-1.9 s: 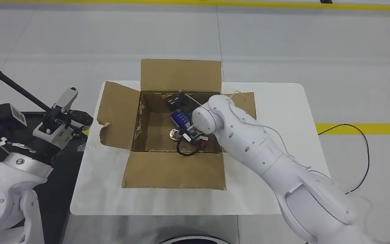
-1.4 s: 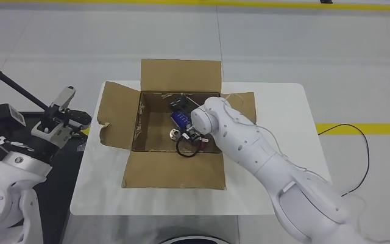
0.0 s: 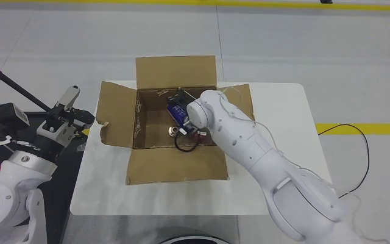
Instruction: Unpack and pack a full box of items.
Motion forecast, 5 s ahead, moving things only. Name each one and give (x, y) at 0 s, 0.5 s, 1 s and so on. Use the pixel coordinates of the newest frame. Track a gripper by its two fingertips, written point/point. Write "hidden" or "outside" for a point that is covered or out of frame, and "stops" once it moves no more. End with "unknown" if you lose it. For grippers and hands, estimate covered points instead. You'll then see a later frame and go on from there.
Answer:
blue spray can with red cap: (185, 123) (182, 116) (185, 109) (195, 102) (202, 98) (204, 99) (206, 99) (207, 99) (208, 97) (214, 95) (222, 93)
robot's left gripper: (86, 115)/(74, 87) (86, 115)/(74, 87) (86, 115)/(74, 87) (101, 156)/(92, 127) (92, 180)/(89, 151) (111, 183)/(103, 155) (129, 181)/(119, 160) (137, 179)/(133, 170) (135, 178)/(135, 178) (133, 182)/(132, 178) (131, 193)/(117, 168)
robot's right gripper: (179, 130)/(196, 120) (178, 127)/(195, 116) (177, 121)/(194, 108) (193, 115)/(211, 101) (195, 111)/(214, 98) (199, 112)/(217, 99) (200, 112)/(220, 100) (199, 111)/(218, 99) (200, 111)/(219, 99) (209, 106)/(230, 95) (212, 107)/(233, 96)

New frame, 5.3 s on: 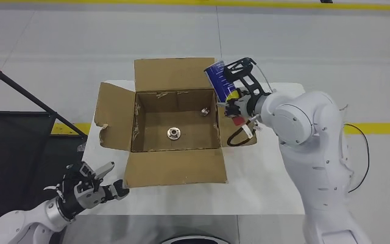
blue spray can with red cap: (225, 93) (273, 112) (277, 139) (273, 148) (270, 149) (269, 150) (267, 150) stops
robot's right gripper: (216, 105)/(237, 95) (261, 120)/(284, 116) (266, 146)/(287, 146) (264, 153)/(284, 154) (260, 153)/(280, 155) (258, 154)/(278, 155) (257, 154)/(276, 155) (253, 155)/(280, 156) (253, 155)/(282, 157) (252, 154)/(282, 155) (256, 139)/(291, 139)

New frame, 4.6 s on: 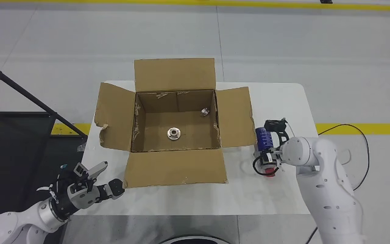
blue spray can with red cap: (265, 151) (264, 151) (261, 152) (257, 152) (251, 152) (247, 152) hidden hidden hidden hidden (229, 153)
robot's left gripper: (124, 186)/(104, 162) (124, 186)/(104, 162) (124, 186)/(104, 162) (122, 184)/(100, 160) (121, 184)/(99, 160) (118, 182)/(94, 158) (117, 178)/(92, 154) (114, 179)/(88, 155) (111, 181)/(83, 158) (112, 182)/(86, 158) (109, 181)/(82, 157)
robot's right gripper: (252, 153)/(282, 155) (256, 133)/(294, 132) (244, 115)/(288, 108) (221, 111)/(266, 100) (213, 111)/(258, 100) (214, 107)/(260, 98) (201, 111)/(245, 101) (180, 111)/(223, 109) (178, 113)/(221, 109) (168, 112)/(207, 111) (172, 111)/(209, 115)

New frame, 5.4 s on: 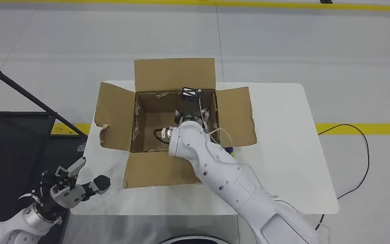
robot's right gripper: (173, 111)/(208, 117) (184, 105)/(209, 112) (193, 107)/(210, 113) (196, 107)/(210, 113) (199, 106)/(212, 113) (200, 105)/(213, 113) (207, 108)/(210, 110) (203, 106)/(204, 106) (189, 107)/(190, 107) (193, 116)/(193, 116) (190, 120)/(202, 122)

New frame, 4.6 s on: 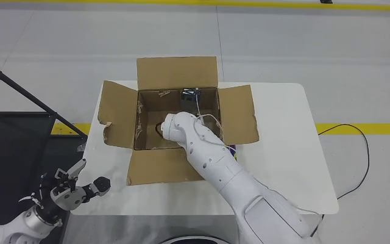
small silver metal ring: hidden hidden hidden hidden (188, 112) (207, 111) (239, 110) (274, 115) (267, 135) (263, 146) (263, 145)
robot's left gripper: (109, 183)/(81, 160) (109, 184)/(81, 161) (107, 184)/(78, 162) (106, 185)/(76, 163) (110, 184)/(81, 161) (117, 183)/(91, 160) stops
robot's right gripper: (193, 118)/(194, 118) (191, 120)/(202, 123) (189, 120)/(197, 121) (189, 115)/(191, 115) (178, 111)/(180, 111) (190, 116)/(192, 116) (194, 111)/(196, 111) (275, 116)/(278, 116) (266, 147)/(268, 147) (260, 145)/(262, 145) (259, 144)/(262, 145)

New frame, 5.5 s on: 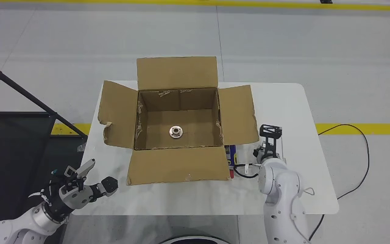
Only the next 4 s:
robot's left gripper: (117, 183)/(91, 160) (117, 183)/(91, 160) (117, 183)/(91, 160) (117, 183)/(91, 160) (117, 183)/(91, 160) (117, 183)/(91, 160) (116, 181)/(89, 158) (111, 182)/(82, 159) (111, 182)/(82, 159)
robot's right gripper: (256, 145)/(266, 147) (255, 145)/(267, 147) (256, 144)/(272, 147) (257, 140)/(275, 144) (261, 133)/(282, 137) (261, 110)/(303, 122) (211, 104)/(255, 106) (175, 102)/(217, 99) (170, 106)/(211, 101)

